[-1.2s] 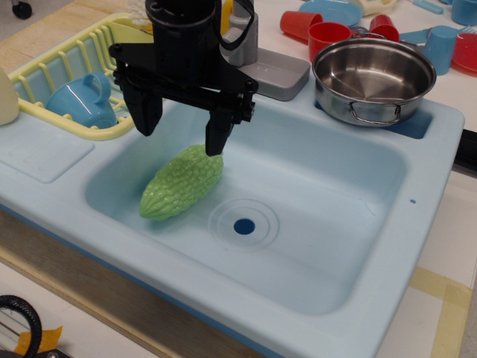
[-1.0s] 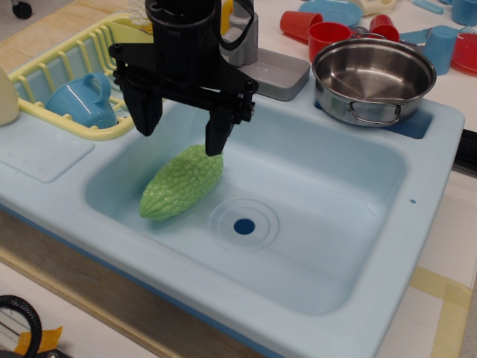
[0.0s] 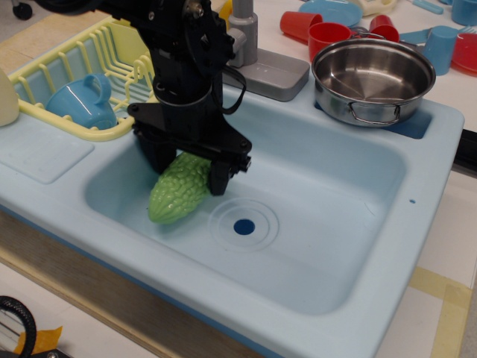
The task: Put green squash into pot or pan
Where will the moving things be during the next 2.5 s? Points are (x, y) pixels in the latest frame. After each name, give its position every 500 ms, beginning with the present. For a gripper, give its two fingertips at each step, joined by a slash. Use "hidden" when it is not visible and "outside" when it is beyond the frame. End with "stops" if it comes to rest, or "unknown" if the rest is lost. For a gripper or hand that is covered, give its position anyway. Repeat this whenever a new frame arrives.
green bumpy squash: (182, 184) (176, 188) (188, 160) (276, 86) (359, 38) (370, 67)
black robot gripper: (164, 176)/(217, 195) (159, 174)/(212, 192) (170, 145)/(225, 166) (252, 71)/(316, 92) (335, 22)/(399, 47) (347, 20)/(411, 41)

